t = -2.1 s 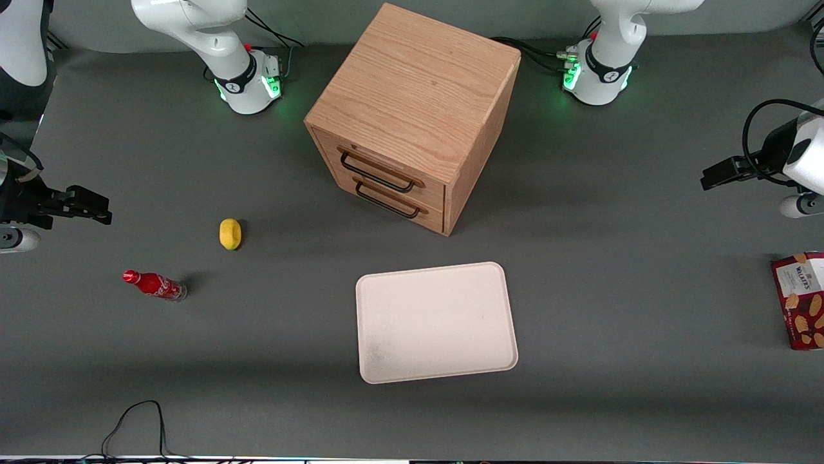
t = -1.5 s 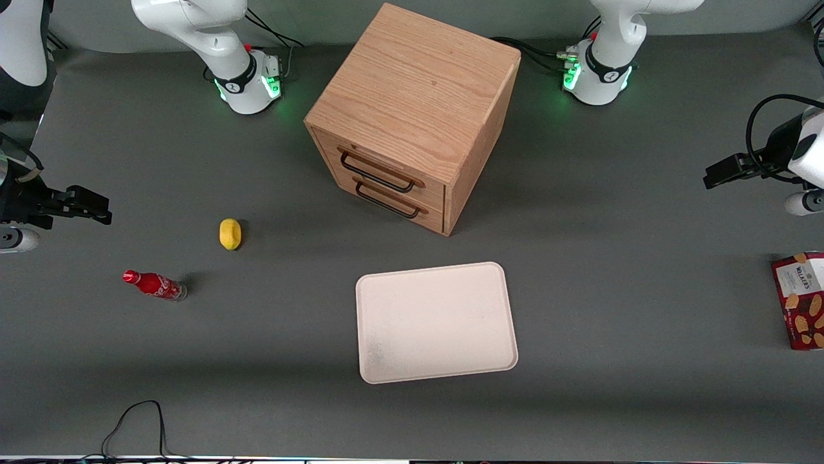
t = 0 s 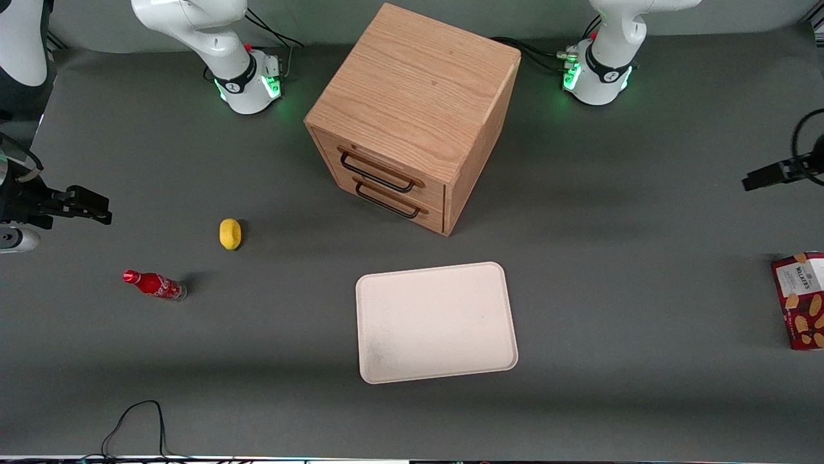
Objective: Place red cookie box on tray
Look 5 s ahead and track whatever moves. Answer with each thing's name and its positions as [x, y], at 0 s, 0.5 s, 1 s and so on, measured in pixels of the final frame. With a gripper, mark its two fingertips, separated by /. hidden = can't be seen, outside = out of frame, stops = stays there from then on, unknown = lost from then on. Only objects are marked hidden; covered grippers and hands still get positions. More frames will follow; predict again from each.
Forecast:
red cookie box: [807, 300] [807, 300] [807, 300] [807, 300] [807, 300] [807, 300] [807, 300] [807, 300] [807, 300] [810, 296] [822, 279]
gripper: [749, 185]/[800, 174] outside outside outside outside [812, 284]/outside [803, 290]/outside [803, 290]/outside [808, 290]/[823, 291] [815, 290]/[816, 290] outside

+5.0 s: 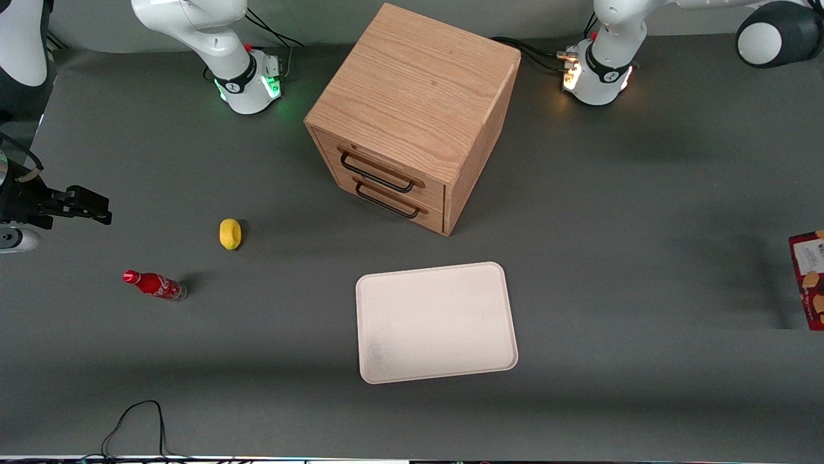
red cookie box: [823, 278] hidden [819, 216] [697, 255] [595, 281] [518, 302] [498, 314] stops
gripper: outside outside outside [689, 241]/[691, 241] [570, 280]/[571, 280] [506, 294]/[507, 293] [491, 305]/[492, 305] [495, 306]/[496, 305] [494, 307]/[496, 306] [483, 309]/[511, 305] [480, 310]/[516, 304]

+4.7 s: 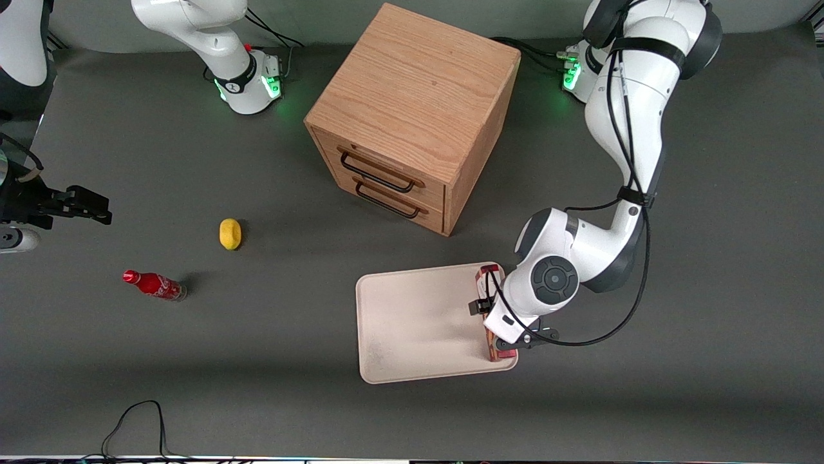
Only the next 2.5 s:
gripper: [480, 310]/[516, 304] [487, 313]/[523, 306] [556, 296]/[598, 290] [669, 245]/[715, 242] [704, 204]/[753, 198] [711, 188]/[762, 180]

